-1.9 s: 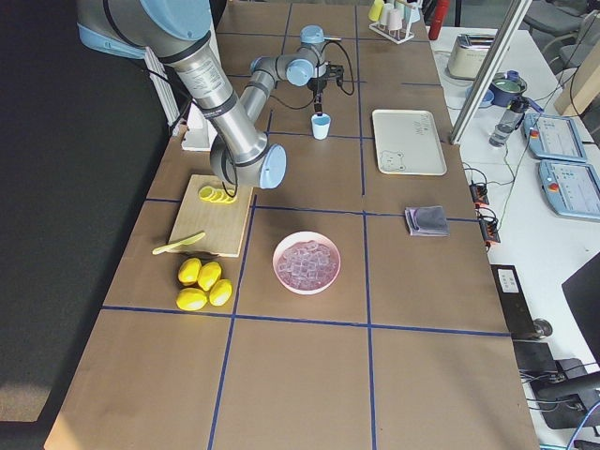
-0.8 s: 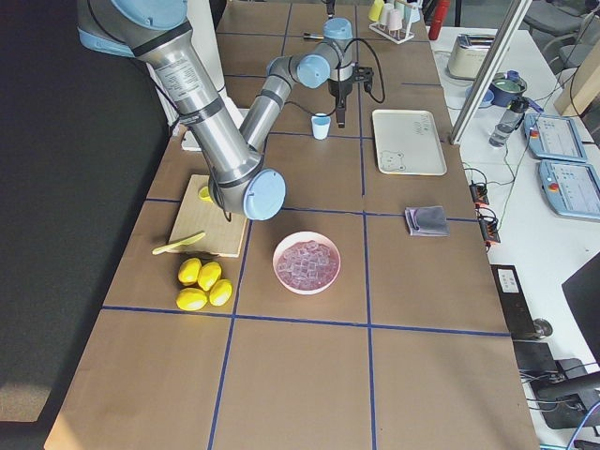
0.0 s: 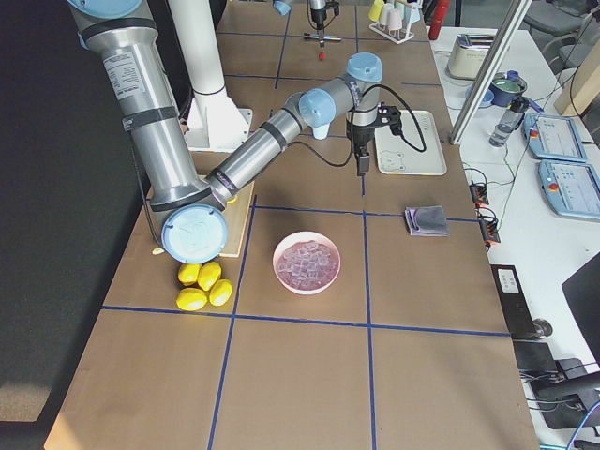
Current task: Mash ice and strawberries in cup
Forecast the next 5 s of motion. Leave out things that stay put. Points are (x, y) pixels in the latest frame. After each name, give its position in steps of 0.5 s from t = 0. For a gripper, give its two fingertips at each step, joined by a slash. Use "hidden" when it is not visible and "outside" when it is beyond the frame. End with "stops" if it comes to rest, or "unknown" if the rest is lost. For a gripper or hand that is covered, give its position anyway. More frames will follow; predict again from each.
red strawberry: (322, 56) (322, 56) (322, 56) (322, 56) (322, 56) (322, 56) (323, 53) (324, 50) (327, 52) (329, 64) (328, 84)
robot's left gripper: (321, 40)/(321, 48) (318, 49)/(319, 57) (320, 53)/(321, 62) (320, 54)/(321, 62) (320, 55)/(320, 62) (320, 55)/(320, 61) (320, 56)/(321, 59) (322, 52)/(322, 55) (327, 49)/(328, 52) (324, 66)/(326, 69) (324, 87)/(326, 90)
robot's right gripper: (356, 153)/(361, 174) (355, 165)/(360, 188) (355, 166)/(360, 188) (354, 165)/(359, 188) (354, 166)/(359, 188) (354, 166)/(359, 188) (354, 166)/(359, 188) (354, 167)/(358, 189) (351, 173)/(355, 195) (347, 198)/(353, 222) (339, 239)/(345, 269)

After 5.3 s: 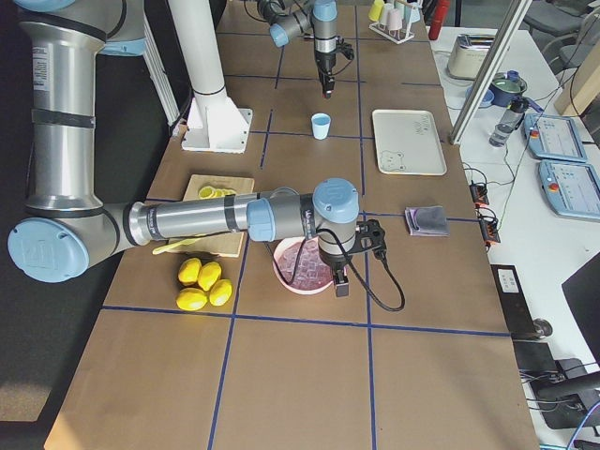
red strawberry: (327, 95) (325, 103) (323, 112) (322, 116) hidden hidden hidden hidden hidden hidden hidden
robot's left gripper: (324, 96)/(326, 99) (323, 106)/(325, 109) (321, 111)/(323, 114) (321, 110)/(324, 116) (322, 102)/(328, 111) (325, 83)/(329, 93) (327, 58)/(327, 69) (328, 35)/(326, 46) (329, 21)/(327, 31) (331, 27)/(329, 35) (329, 31)/(327, 39)
robot's right gripper: (333, 258)/(340, 290) (330, 268)/(337, 301) (330, 269)/(336, 301) (330, 268)/(336, 301) (330, 273)/(336, 306) (334, 280)/(338, 314) stops

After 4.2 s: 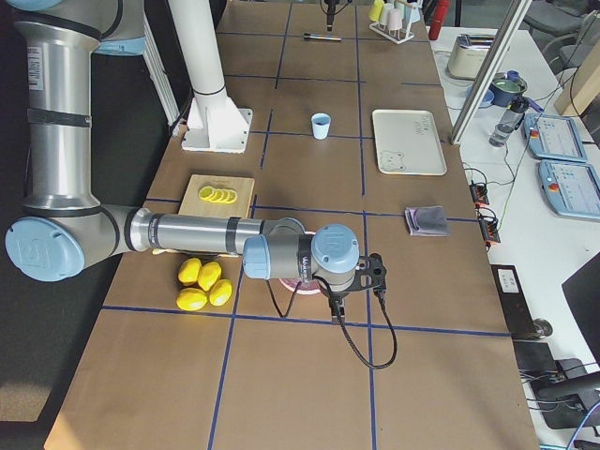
metal muddler with black tip: (322, 37) (322, 37) (322, 37) (322, 37) (322, 37) (322, 37) (322, 37) (323, 37) (325, 35) (328, 33) (344, 25)
robot's left gripper: (330, 23)/(327, 32) (331, 29)/(329, 37) (329, 31)/(327, 40) (329, 33)/(328, 42) (331, 34)/(329, 43) (332, 35)/(330, 44) (331, 35)/(330, 44) (331, 37)/(330, 44) (331, 40)/(330, 43) (337, 35)/(337, 38) (361, 19)/(361, 21)

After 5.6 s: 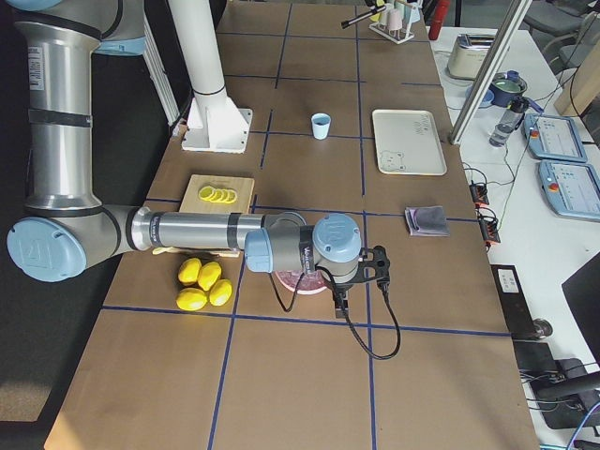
metal muddler with black tip: (362, 17) (358, 35) (342, 50) (331, 61) (326, 69) (322, 77) (325, 84) (327, 90) (329, 96) (328, 99) (327, 102)
robot's left gripper: (375, 14)/(374, 16) (372, 28)/(369, 29) (354, 44)/(350, 45) (332, 49)/(328, 49) (328, 58)/(324, 60) (331, 63)/(326, 64) (336, 70)/(331, 72) (337, 80)/(333, 82) (336, 84)/(331, 86) (333, 89)/(329, 91) (332, 91)/(328, 94)

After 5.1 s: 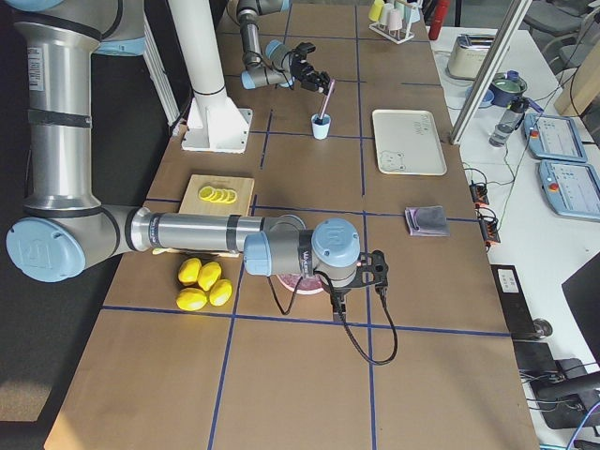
metal muddler with black tip: (326, 103) (326, 104) (326, 104) (325, 105) (324, 103) (328, 96) (342, 80) (356, 65) (367, 47) (362, 38) (348, 34)
robot's left gripper: (333, 92)/(328, 94) (333, 92)/(328, 95) (333, 93)/(328, 95) (333, 93)/(328, 95) (332, 94)/(328, 96) (334, 87)/(330, 89) (341, 67)/(336, 69) (364, 54)/(360, 55) (384, 40)/(383, 41) (374, 30)/(374, 31) (355, 29)/(355, 30)
robot's right gripper: (337, 277)/(339, 312) (337, 278)/(339, 312) (337, 278)/(339, 312) (337, 278)/(340, 312) (337, 278)/(340, 312) (338, 277)/(340, 312) (338, 276)/(341, 310) (338, 274)/(341, 309) (341, 272)/(344, 306) (344, 269)/(347, 303) (346, 269)/(349, 303)

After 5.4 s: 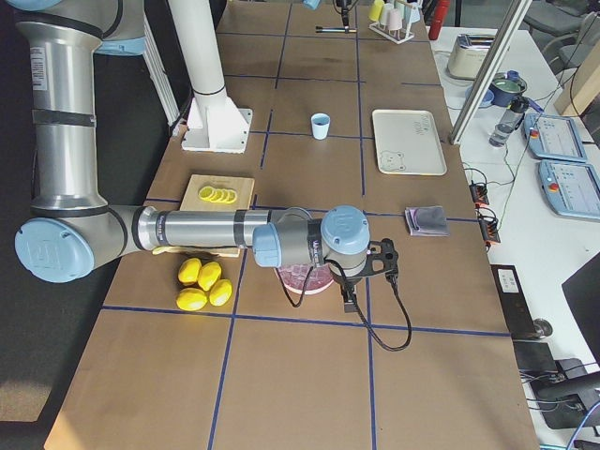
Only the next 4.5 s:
metal muddler with black tip: (336, 30) (332, 33) (329, 36) (328, 38) stops
robot's left gripper: (345, 33)/(345, 35) (342, 35)/(342, 37) (339, 39)/(338, 42) (337, 40)/(336, 43) (335, 40)/(335, 43) (337, 36)/(336, 43) (338, 32)/(336, 39) (342, 8)/(339, 16) outside/(337, 2) outside

